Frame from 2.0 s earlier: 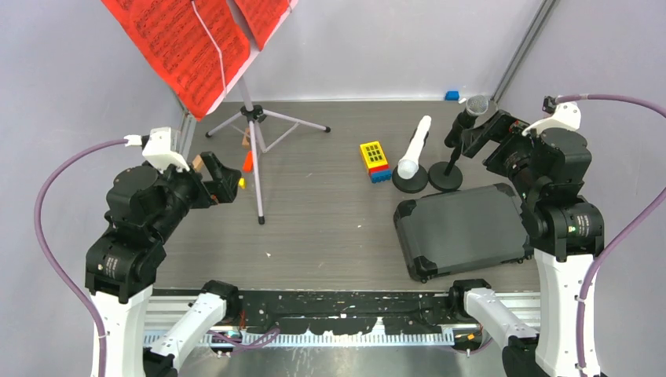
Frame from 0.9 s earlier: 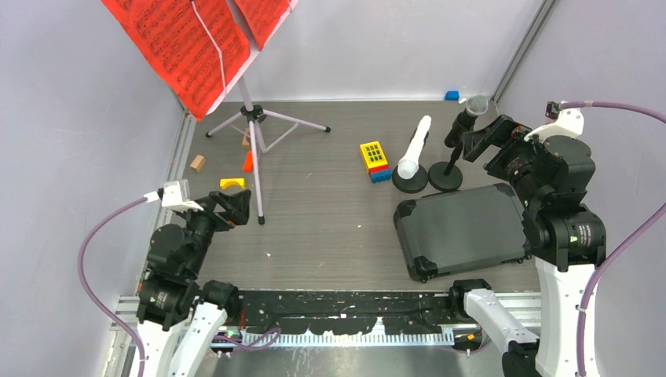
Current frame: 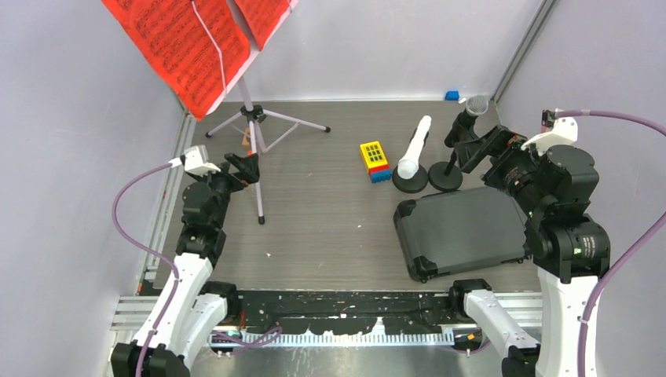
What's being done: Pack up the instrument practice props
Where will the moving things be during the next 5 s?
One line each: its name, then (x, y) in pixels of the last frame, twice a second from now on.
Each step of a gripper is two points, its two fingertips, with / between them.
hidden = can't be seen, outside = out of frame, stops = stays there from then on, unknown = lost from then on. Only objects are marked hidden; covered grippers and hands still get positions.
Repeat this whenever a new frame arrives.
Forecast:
lilac tripod music stand: (234, 89) (234, 89) (234, 89) (234, 89) (234, 89) (234, 89) (234, 89) (235, 89) (243, 93) (254, 103) (257, 119)
red sheet music page: (182, 42) (182, 42) (182, 42) (182, 42) (182, 42) (182, 42) (182, 42) (183, 42) (187, 46) (191, 53) (193, 71)
red sheet music page: (262, 15) (262, 15) (262, 15) (262, 15) (262, 15) (262, 15) (262, 15) (264, 15) (277, 18) (291, 23) (299, 33)
robot's left gripper: (228, 162)/(254, 153) (225, 149)/(250, 141) (227, 116)/(254, 113) (238, 105)/(262, 108) (244, 100)/(263, 103) (249, 90)/(262, 94) (252, 99)/(259, 101) (255, 99)/(261, 101) (266, 104)/(271, 108) (283, 115)/(287, 119) (299, 137)/(303, 142)
robot's right gripper: (458, 144)/(491, 156) (455, 147)/(487, 157) (455, 148)/(487, 158) (454, 148)/(486, 158) (451, 148)/(483, 158) (450, 149)/(482, 158) (449, 151)/(480, 160) (448, 152)/(480, 161) (447, 153)/(479, 163) (447, 155)/(478, 165) (448, 159)/(478, 169)

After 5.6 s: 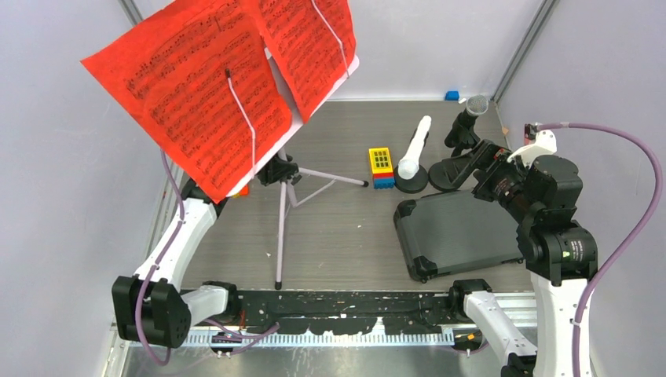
lilac tripod music stand: (262, 139) (274, 143) (285, 133) (295, 124) (297, 123) (308, 124) (322, 121) stops
red sheet music page: (196, 92) (214, 101) (234, 93) (253, 84) (255, 82) (264, 81) (280, 75) stops
red sheet music page: (307, 45) (319, 48) (334, 44) (349, 39) (353, 39) (368, 42) (387, 42) stops
robot's left gripper: (293, 160)/(296, 166) (302, 167)/(306, 173) (320, 162)/(322, 168) (325, 150)/(327, 155) (328, 152)/(330, 157) (339, 154)/(339, 160) (352, 155)/(351, 161) (346, 150)/(345, 173) (342, 150)/(345, 175) (333, 144)/(341, 173) (289, 168)/(312, 185)

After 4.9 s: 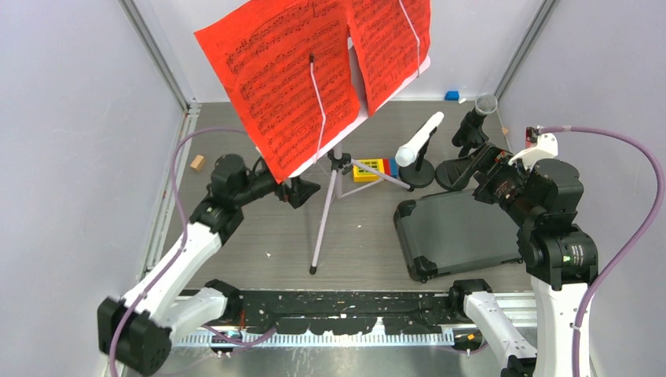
red sheet music page: (284, 77) (284, 77) (284, 77) (284, 77) (284, 77) (284, 77) (286, 79) (286, 82) (276, 88) stops
robot's left gripper: (298, 165)/(319, 184) (217, 184)/(249, 192) (209, 152)/(236, 168) (232, 133)/(255, 149) (224, 124)/(245, 141) (246, 104)/(254, 110) (251, 103)/(253, 104) (251, 106)/(251, 106) (243, 113)/(243, 113) (236, 111)/(244, 118) (237, 113)/(238, 114)
robot's right gripper: (445, 162)/(475, 172) (446, 152)/(475, 163) (441, 143)/(468, 151) (420, 107)/(445, 107) (355, 122)/(378, 112) (342, 114)/(364, 106) (345, 116)/(367, 108) (343, 115)/(366, 106) (339, 116)/(364, 106) (331, 122)/(355, 107) (331, 122)/(355, 107)

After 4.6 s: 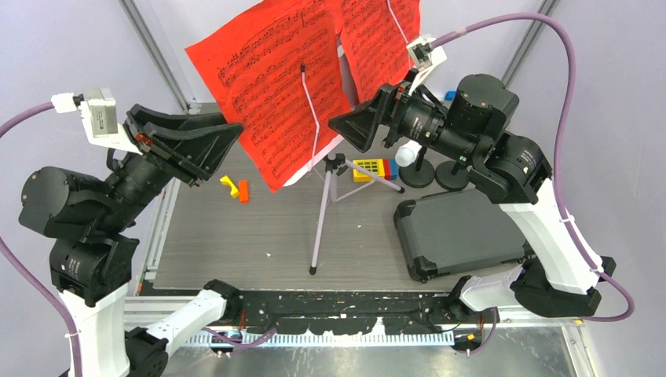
red sheet music page: (275, 89) (274, 89) (273, 88) (271, 88) (270, 88) (257, 94) (222, 121) (200, 169) (204, 192) (213, 184) (233, 181)
robot's left gripper: (235, 110)/(244, 118) (237, 113)/(238, 114) (234, 115)/(234, 116) (233, 116)/(234, 116) (234, 116)/(234, 116) (223, 125)/(224, 126) (166, 157)/(167, 157) (142, 172)/(142, 173) (173, 165)/(174, 165) (196, 160)/(197, 160) (226, 165)/(226, 165)
robot's right gripper: (331, 122)/(355, 107) (331, 122)/(355, 108) (327, 125)/(349, 108) (307, 119)/(325, 105) (307, 115)/(310, 112) (312, 113)/(312, 113) (315, 111)/(315, 111) (315, 112)/(315, 112) (314, 116)/(321, 110) (321, 128)/(340, 110) (341, 144)/(358, 120)

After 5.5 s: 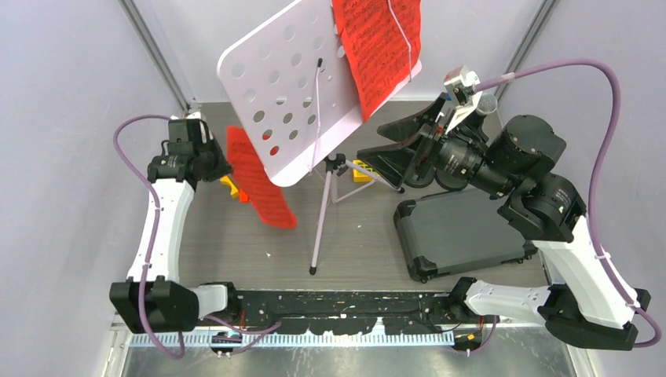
red sheet music page: (255, 179) (258, 209) (253, 215) stops
robot's left gripper: (231, 169)/(231, 169) (221, 203)/(221, 203) (195, 209)/(221, 195) (162, 180)/(194, 161) (115, 124)/(153, 107) (85, 65)/(118, 91) outside (193, 18)/(203, 37) (231, 45)/(246, 69) (235, 73)/(249, 101) (282, 108)/(289, 139)
robot's right gripper: (360, 152)/(378, 128) (358, 156)/(378, 133) (359, 156)/(379, 135) (375, 158)/(399, 137) (398, 147)/(428, 129) (404, 147)/(436, 131) (416, 147)/(448, 131) (405, 145)/(438, 131) (400, 145)/(432, 131) (395, 143)/(426, 133) (387, 144)/(418, 135)

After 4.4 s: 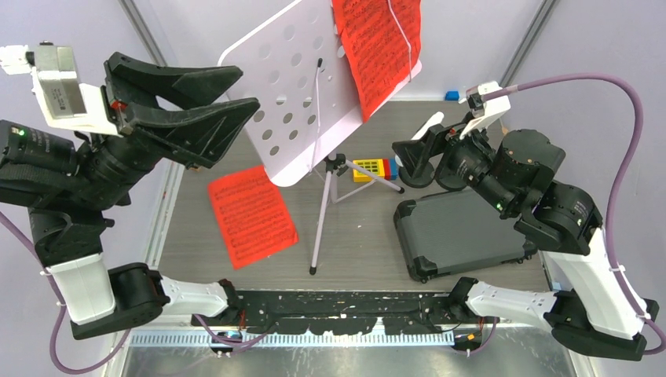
robot's left gripper: (238, 69)/(253, 97) (267, 103)/(274, 134) (337, 118)/(347, 145) (373, 131)/(392, 154) (376, 110)/(408, 126) (355, 89)/(387, 99) (357, 87)/(389, 95) (370, 88)/(384, 91) (375, 89)/(378, 90) (350, 84)/(372, 88) (345, 81)/(385, 87)
robot's right gripper: (396, 143)/(427, 132) (387, 143)/(418, 133) (394, 145)/(425, 136) (399, 137)/(432, 125) (415, 130)/(450, 118) (426, 131)/(461, 120) (424, 133)/(459, 122) (427, 133)/(462, 123) (428, 134)/(463, 124) (424, 135)/(459, 125) (422, 137)/(457, 126)

